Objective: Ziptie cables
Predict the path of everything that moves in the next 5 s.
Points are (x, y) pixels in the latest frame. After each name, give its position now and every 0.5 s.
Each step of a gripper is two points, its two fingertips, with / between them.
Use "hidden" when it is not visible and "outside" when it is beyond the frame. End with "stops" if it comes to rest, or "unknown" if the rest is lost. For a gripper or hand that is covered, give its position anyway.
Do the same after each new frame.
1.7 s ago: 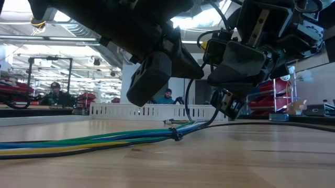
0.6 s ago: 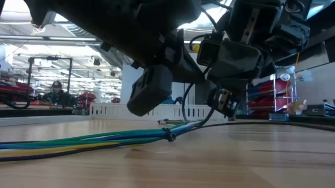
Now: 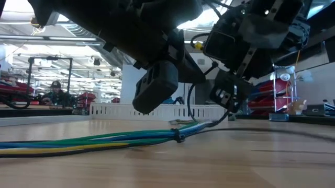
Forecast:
black zip tie: (210, 95) (205, 93) (203, 93) (203, 94) (206, 97) (201, 107) (202, 105) (202, 104) stops
black zip tie: (250, 130) (247, 122) (246, 117) (247, 113) (249, 108) (249, 112) stops
robot's left gripper: (202, 78)/(202, 78) (203, 77)/(203, 77) (204, 75)/(204, 75) (204, 76)/(204, 76) (205, 80)/(205, 80) (197, 94)/(197, 94) (199, 92)/(199, 92) (200, 90)/(200, 90) (203, 86)/(203, 86) stops
robot's right gripper: (248, 41)/(230, 75) (235, 70)/(218, 89) (230, 54)/(212, 68) (225, 49)/(216, 56) (204, 62)/(204, 63) (202, 32)/(202, 32) (230, 59)/(222, 67) (234, 58)/(220, 75) (224, 61)/(213, 81) (208, 51)/(197, 72) (201, 69)/(201, 69)

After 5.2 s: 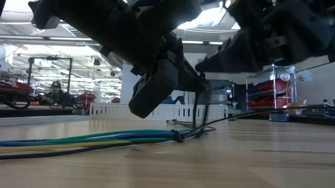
black zip tie: (201, 103) (208, 70) (207, 73) (206, 77) (204, 75) (200, 69) (198, 68) (202, 83) (203, 81) (208, 76) (212, 60)
black zip tie: (249, 114) (246, 117) (248, 125) (250, 133) (250, 134) (249, 131) (248, 127) (248, 131) (249, 131) (248, 132) (249, 123)
robot's left gripper: (203, 88)/(203, 88) (202, 107)/(202, 107) (202, 108)/(202, 108) (202, 104)/(202, 104) (204, 102)/(204, 102) (202, 103)/(202, 103) (193, 112)/(193, 112) (194, 105)/(194, 105) (197, 103)/(197, 103) (197, 103)/(197, 103) (197, 110)/(197, 110)
robot's right gripper: (196, 69)/(196, 69) (213, 19)/(213, 19) (237, 31)/(236, 32) (245, 79)/(235, 89) (209, 82)/(201, 91) (202, 86)/(201, 86) (201, 37)/(201, 37) (225, 82)/(219, 88) (204, 84)/(194, 92) (201, 94)/(200, 95) (203, 71)/(203, 71)

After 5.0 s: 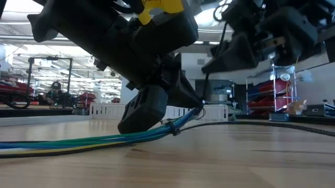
multicolored cable bundle: (120, 139) (123, 139) (123, 139) (123, 140) (123, 140) (122, 140) (124, 130) (130, 121) (135, 127) (140, 121) (142, 120)
black zip tie: (212, 60) (218, 51) (227, 65) (234, 105) (241, 114) (241, 116) (243, 88) (249, 36) (240, 28) (230, 21) (226, 22)
black zip tie: (249, 123) (247, 105) (245, 112) (252, 122) (254, 125) (253, 125) (251, 102) (252, 78) (256, 91) (256, 85) (256, 84)
robot's left gripper: (197, 110)/(197, 110) (194, 121)/(194, 121) (195, 119)/(195, 119) (193, 104)/(195, 113) (219, 92)/(228, 94) (222, 125)/(230, 129) (225, 109)/(225, 109) (231, 60)/(231, 60) (228, 53)/(228, 53) (222, 40)/(222, 40) (222, 28)/(222, 28)
robot's right gripper: (203, 71)/(203, 71) (216, 41)/(216, 41) (233, 48)/(231, 49) (277, 83)/(263, 87) (273, 60)/(260, 65) (276, 61)/(263, 66) (285, 38)/(271, 47) (285, 47)/(270, 53) (282, 62)/(265, 67) (291, 81)/(269, 84) (266, 57)/(246, 62)

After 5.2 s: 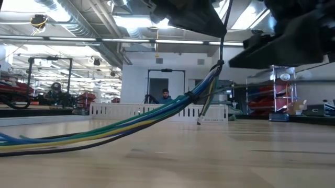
multicolored cable bundle: (142, 121) (142, 120) (134, 141) (131, 141) (131, 140) (130, 140) (128, 139) (125, 136) stops
black zip tie: (226, 23) (225, 25) (220, 61) (217, 64) (217, 60) (215, 60) (210, 59) (206, 66) (206, 71) (212, 73) (218, 75)
black zip tie: (256, 85) (256, 79) (260, 139) (256, 140) (256, 138) (256, 138) (253, 139) (249, 140) (247, 141) (248, 141) (250, 141)
robot's left gripper: (222, 32)/(222, 32) (221, 31)/(221, 31) (209, 1)/(209, 1) outside (197, 85)/(208, 82) (222, 82)/(231, 81) (215, 70)/(215, 70) (194, 28)/(194, 28) (183, 16)/(189, 14) (151, 53)/(159, 51) (159, 103)/(168, 102)
robot's right gripper: (248, 61)/(232, 65) (220, 59)/(219, 60) (222, 105)/(222, 105) (222, 109)/(222, 109) (222, 109)/(222, 109) (222, 109)/(222, 109) (219, 108)/(219, 108) (223, 134)/(223, 134) (220, 132)/(219, 131) (251, 81)/(233, 83) (218, 100)/(211, 97)

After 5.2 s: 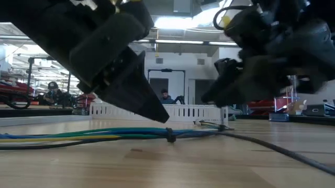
multicolored cable bundle: (127, 134) (135, 140) (134, 140) (136, 130) (142, 103) (148, 77) (151, 60) (153, 60) (156, 62) stops
black zip tie: (220, 76) (232, 68) (221, 66) (213, 62) (198, 46) (183, 30) (174, 20) (175, 22) (177, 27) (176, 29) (176, 31)
black zip tie: (250, 141) (236, 155) (234, 155) (213, 143) (165, 110) (118, 77) (85, 51) (86, 48) (95, 59) (91, 59) (92, 62)
robot's left gripper: (158, 115)/(166, 117) (157, 117)/(166, 119) (166, 92)/(174, 90) (131, 49)/(134, 39) (129, 9)/outside (133, 37)/(134, 34) (126, 69)/(124, 70) (133, 87)/(132, 90) (130, 77)/(130, 77) (126, 82)/(122, 84) (133, 90)/(132, 94)
robot's right gripper: (217, 104)/(205, 101) (271, 150)/(237, 135) (253, 145)/(226, 133) (243, 169)/(235, 165) (213, 114)/(213, 114) (176, 53)/(176, 53) (172, 53)/(172, 53) (170, 52)/(170, 52) (174, 61)/(174, 61) stops

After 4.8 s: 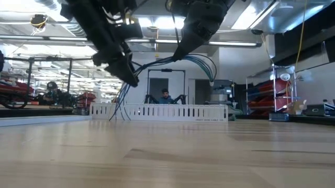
multicolored cable bundle: (158, 63) (160, 64) (154, 75) (154, 92) (154, 100) (154, 107) stops
black zip tie: (176, 30) (176, 31) (178, 47) (177, 69) (176, 77) (179, 81) (178, 83) (178, 83) (180, 83) stops
black zip tie: (89, 59) (97, 67) (105, 87) (114, 103) (118, 112) (124, 103) (132, 86) (126, 76) (128, 77) (130, 79) (131, 80)
robot's left gripper: (137, 82)/(136, 85) (130, 90)/(130, 90) (122, 80)/(122, 80) (124, 91)/(124, 91) (126, 97)/(126, 97) (125, 100)/(122, 103) (126, 87)/(121, 92) (115, 93)/(110, 98) (113, 93)/(108, 97) (114, 95)/(110, 100) (134, 95)/(133, 99)
robot's right gripper: (174, 60)/(174, 60) (175, 61)/(175, 61) (176, 77)/(176, 77) (176, 98)/(176, 98) (176, 107)/(176, 107) (179, 109)/(179, 109) (176, 108)/(178, 108) (175, 108)/(178, 106) (175, 108)/(178, 106) (175, 108)/(178, 106) (181, 93)/(183, 93)

